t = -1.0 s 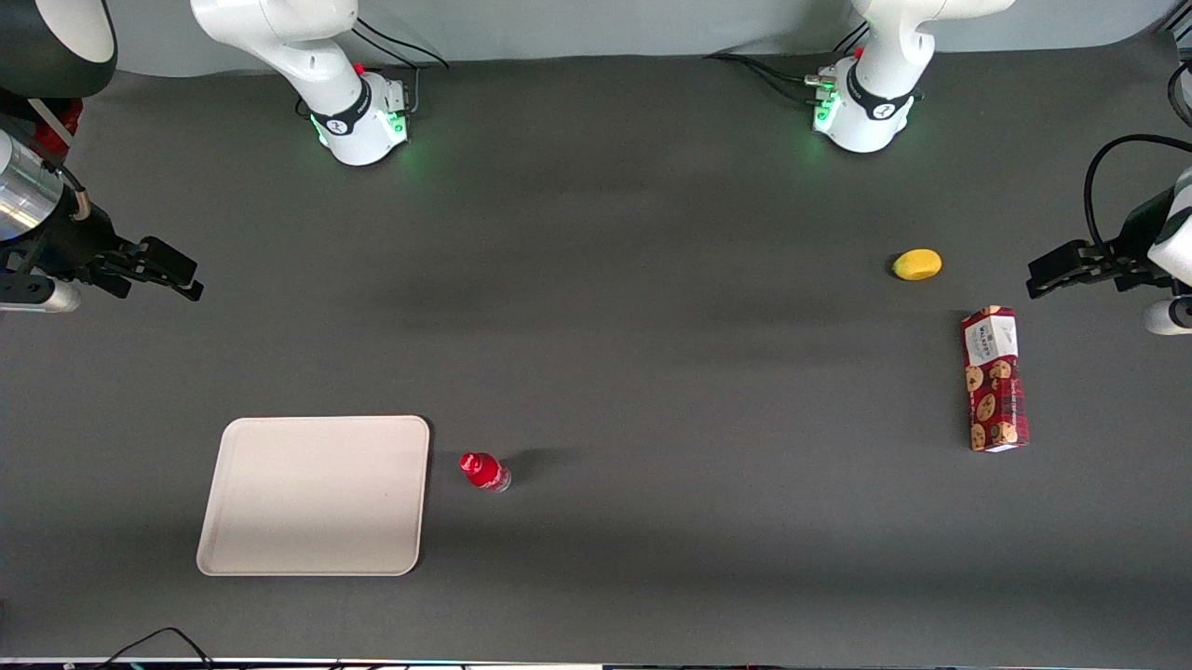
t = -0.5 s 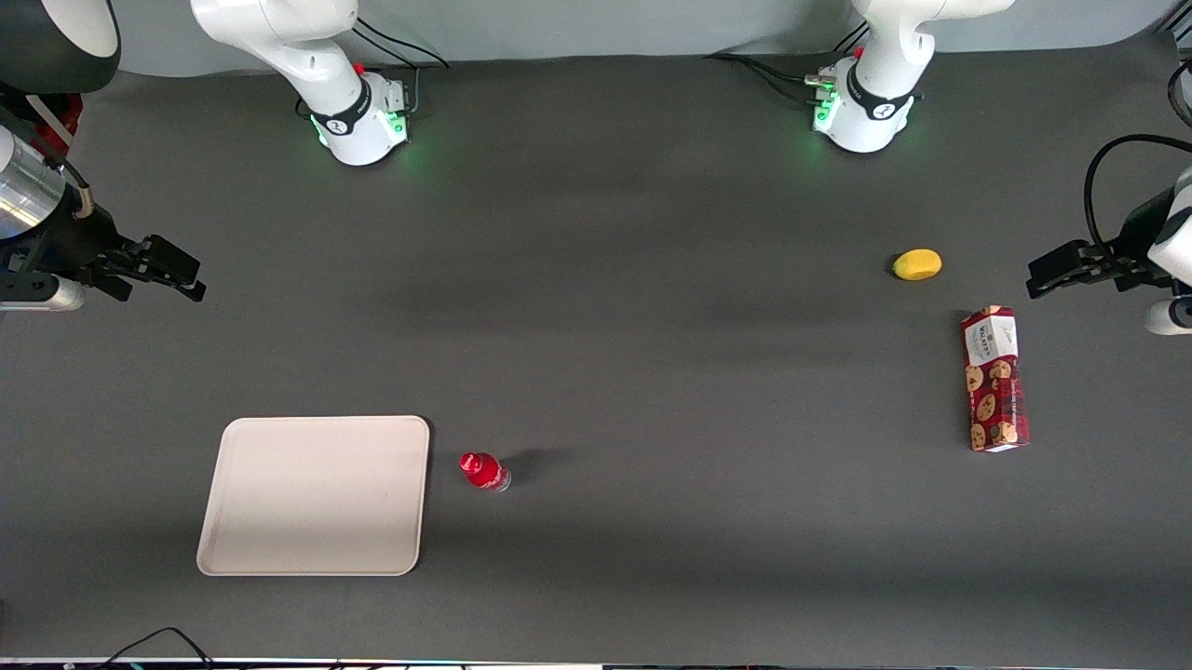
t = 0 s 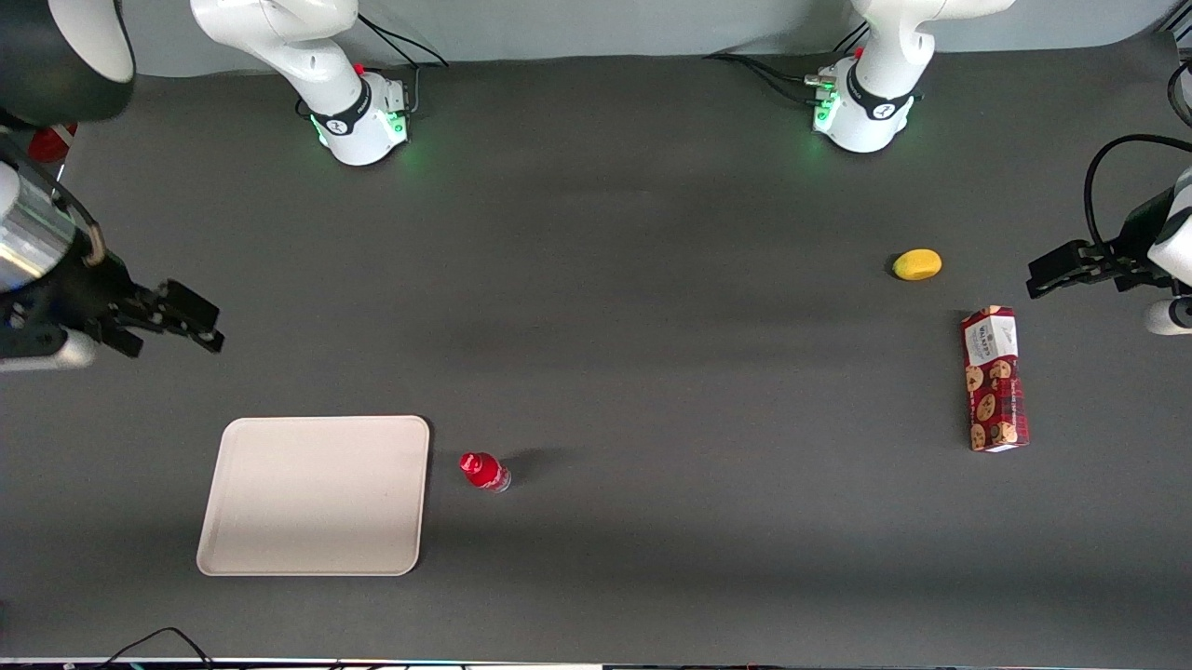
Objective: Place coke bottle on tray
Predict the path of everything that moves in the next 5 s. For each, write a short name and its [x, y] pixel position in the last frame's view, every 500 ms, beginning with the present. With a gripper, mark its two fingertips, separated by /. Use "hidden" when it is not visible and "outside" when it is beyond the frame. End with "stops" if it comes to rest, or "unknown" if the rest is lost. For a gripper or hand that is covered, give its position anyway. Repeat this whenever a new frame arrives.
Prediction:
red coke bottle: [484, 471] [484, 471] [484, 471] [484, 471] [484, 471] [484, 471] [486, 472] [484, 471] [453, 457] [352, 435] [229, 433]
gripper: [145, 351]/[220, 347] [253, 434]/[322, 435] [364, 479]/[426, 480] [437, 478]/[495, 479] [446, 484]/[501, 486] [446, 477]/[501, 478] [460, 473]/[510, 473] [468, 476]/[493, 476] [439, 460]/[464, 460] [320, 431]/[351, 427] [181, 433]/[213, 420]

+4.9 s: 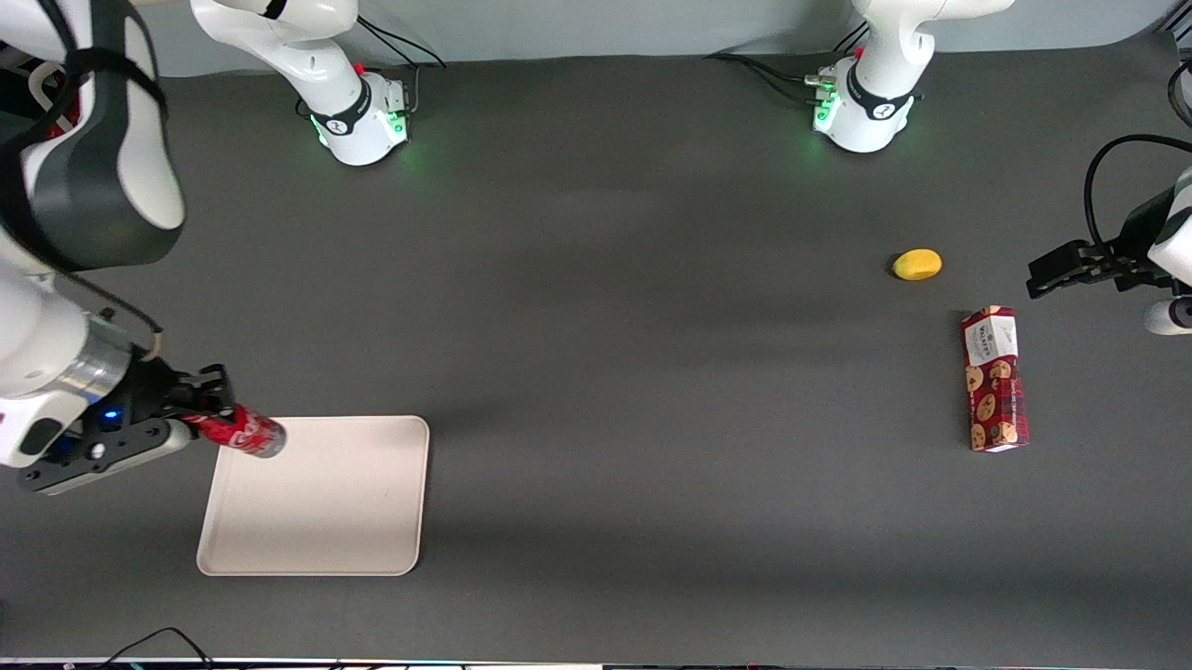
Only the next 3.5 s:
red coke bottle: [240, 432] [187, 438] [181, 448] [201, 469] [209, 477] stops
gripper: [203, 431]/[236, 419] [143, 440]/[171, 426] [144, 453]/[169, 440] [166, 475]/[190, 464] [182, 481]/[205, 470] [161, 491]/[213, 469] [112, 425]/[173, 412] [109, 294]/[171, 291]

